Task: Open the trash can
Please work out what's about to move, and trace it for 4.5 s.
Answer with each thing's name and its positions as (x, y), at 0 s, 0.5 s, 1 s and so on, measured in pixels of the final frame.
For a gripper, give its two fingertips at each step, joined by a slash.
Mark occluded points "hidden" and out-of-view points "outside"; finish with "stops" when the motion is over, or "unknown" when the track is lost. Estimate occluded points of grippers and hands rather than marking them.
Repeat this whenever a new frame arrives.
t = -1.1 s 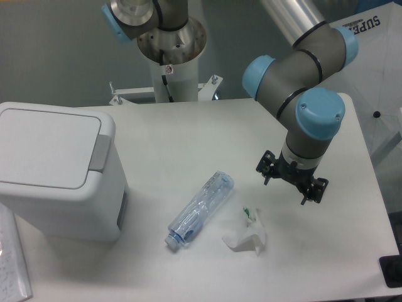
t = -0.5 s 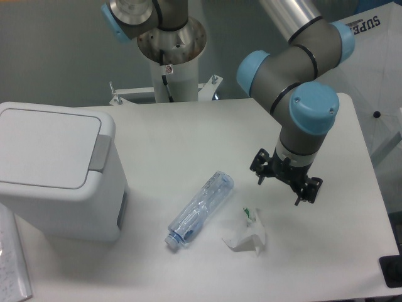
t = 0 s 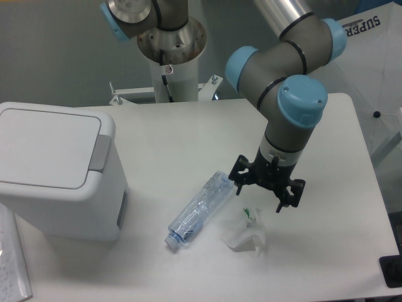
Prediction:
white trash can lid: (46, 148) (46, 148) (46, 148) (46, 148) (46, 148) (41, 142) (17, 123) (5, 129) stops
gripper: (275, 209)/(239, 192) (241, 203)/(203, 188) (204, 193)/(161, 176) (158, 181)/(113, 160) (151, 178)/(108, 159) (148, 179)/(106, 159) (148, 180)/(106, 160) (149, 179)/(106, 159) (199, 186)/(157, 168) (272, 195)/(235, 177)

